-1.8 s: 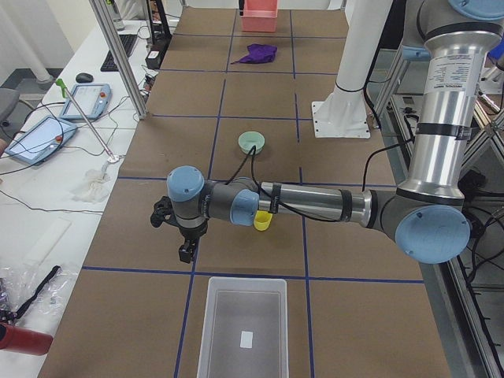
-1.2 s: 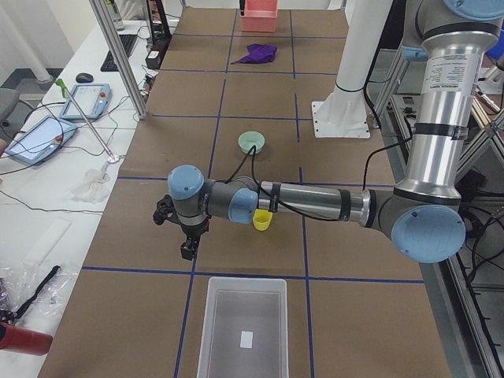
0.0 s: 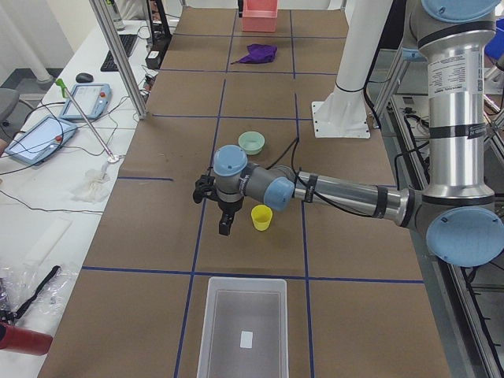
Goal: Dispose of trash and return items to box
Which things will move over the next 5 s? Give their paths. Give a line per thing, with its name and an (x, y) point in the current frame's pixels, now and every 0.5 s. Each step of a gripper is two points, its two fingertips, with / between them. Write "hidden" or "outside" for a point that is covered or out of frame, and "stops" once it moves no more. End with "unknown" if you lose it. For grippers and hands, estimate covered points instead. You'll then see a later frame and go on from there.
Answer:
yellow cup: (261, 217) (261, 217) (261, 217) (261, 217) (260, 218) (249, 226) (243, 251) (241, 292) (241, 311) (241, 314) (242, 317)
robot's left gripper: (228, 233)/(236, 210) (255, 230)/(259, 208) (259, 235)/(263, 214) (260, 236)/(263, 220) (261, 226)/(261, 225) (250, 221)/(250, 220) (231, 262)/(232, 262) (233, 309)/(233, 308) (235, 322)/(236, 321) (239, 326)/(239, 324) (241, 322)/(242, 318)

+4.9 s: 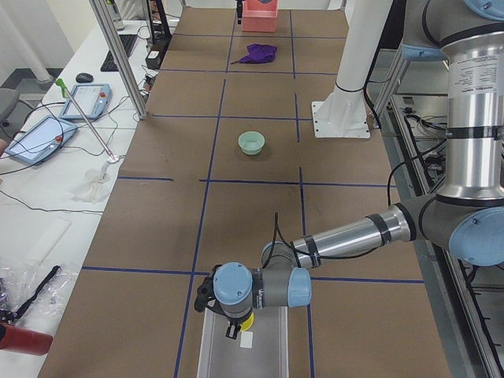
purple cloth: (257, 54) (257, 54) (257, 54) (257, 54) (257, 54) (257, 54) (257, 54) (257, 53) (257, 53) (255, 45) (252, 29)
robot's left gripper: (240, 322)/(241, 318) (237, 318)/(239, 312) (208, 285)/(215, 267) (200, 231)/(206, 213) (205, 201)/(210, 183) (213, 180)/(216, 163) (216, 172)/(219, 156) (218, 170)/(220, 154) (220, 166)/(222, 151) (231, 157)/(232, 143) (244, 156)/(244, 143)
robot's right gripper: (238, 23)/(237, 17) (238, 23)/(237, 17) (238, 26)/(238, 20) (240, 33)/(240, 26) (247, 43)/(246, 35) (258, 52)/(254, 45) (264, 57)/(260, 49) (266, 57)/(264, 53) (265, 54)/(265, 54) (256, 38)/(256, 38) (251, 15)/(251, 15)

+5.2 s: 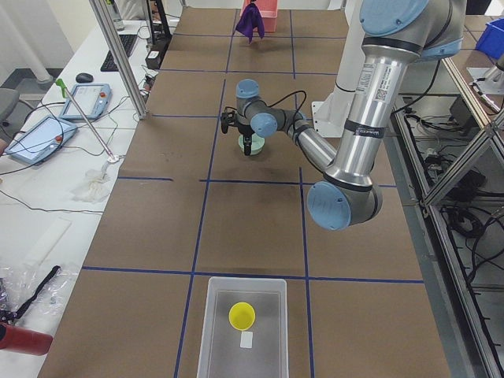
pale green bowl: (251, 143) (251, 143) (251, 143) (251, 143) (251, 143) (251, 142) (252, 142) (245, 141) (228, 139) (216, 164) (209, 218)
purple cloth: (250, 22) (251, 6) (254, 4) (258, 4) (262, 4) (263, 8) (265, 12) stops
robot's left gripper: (247, 155)/(247, 143) (246, 154)/(245, 141) (245, 153)/(245, 141) (245, 153)/(245, 141) (250, 158)/(250, 146) (252, 157)/(252, 149) (253, 153)/(253, 153) (249, 147)/(249, 146) (226, 139)/(226, 138) (208, 164)/(209, 164) (193, 217)/(194, 216)
robot's right gripper: (250, 6)/(250, 6) outside outside outside outside outside outside outside outside outside (249, 2)/outside

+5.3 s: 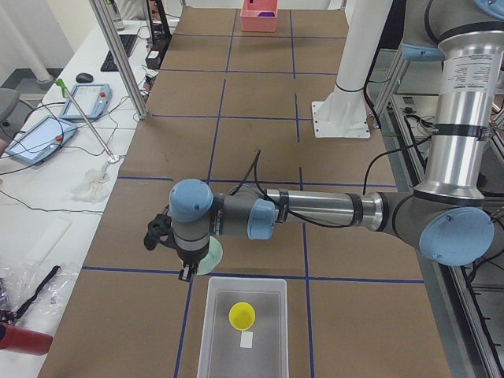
pale green bowl: (204, 255) hidden (241, 340) (243, 349) (245, 359) (250, 363) (255, 365) stops
robot's left gripper: (194, 270)/(195, 269) (231, 319)/(231, 318) (253, 361)/(253, 360) outside outside outside outside outside/(241, 357) (215, 326)/(210, 292) (207, 245)/(211, 219) (219, 221)/(227, 198)

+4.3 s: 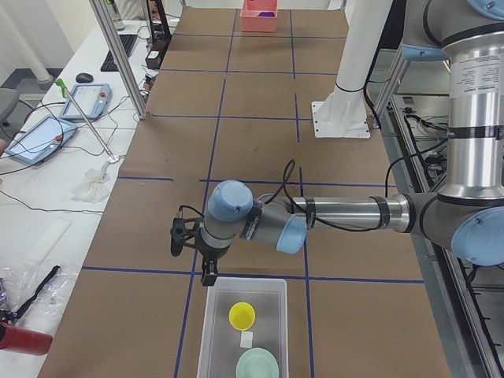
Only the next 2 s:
robot's left gripper: (205, 280)/(205, 250) (214, 225)/(220, 201) (223, 225)/(231, 202) (228, 231)/(234, 207) (226, 228)/(233, 204)

